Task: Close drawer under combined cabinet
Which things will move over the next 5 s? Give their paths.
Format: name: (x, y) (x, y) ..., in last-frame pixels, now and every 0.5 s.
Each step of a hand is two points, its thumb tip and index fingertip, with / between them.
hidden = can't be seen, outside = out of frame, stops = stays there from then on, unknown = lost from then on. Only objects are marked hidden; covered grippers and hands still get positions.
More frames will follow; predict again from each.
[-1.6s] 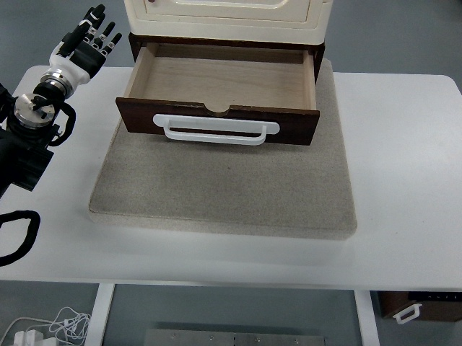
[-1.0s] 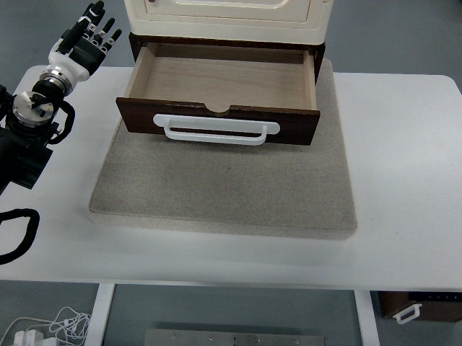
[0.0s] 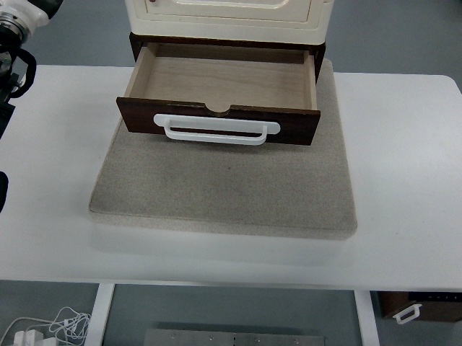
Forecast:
dark wooden drawer with white handle: (219, 94) (219, 94) (219, 94) (219, 94) (219, 94) (219, 94) (219, 94) (219, 94) (220, 90) (222, 84) (223, 78)
black and white robot hand: outside outside outside outside (301, 68)/(333, 5) (274, 192)/(331, 135) (237, 233)/(290, 186) (212, 224)/(258, 184) (215, 209)/(257, 172) (214, 190)/(252, 152) (212, 169)/(245, 130)

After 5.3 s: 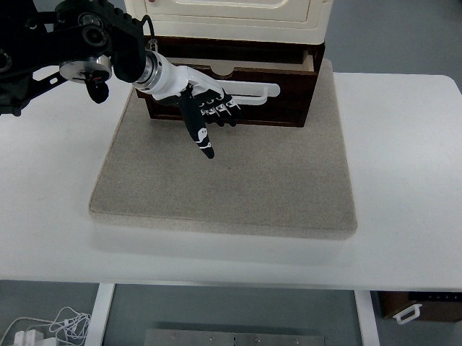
black and white robot hand: (211, 156)/(241, 118) (205, 141)/(233, 103) (199, 125)/(224, 88) (212, 112)/(241, 71) (231, 99)/(265, 53) (249, 86)/(289, 35) outside outside outside outside (74, 6)/(87, 0)

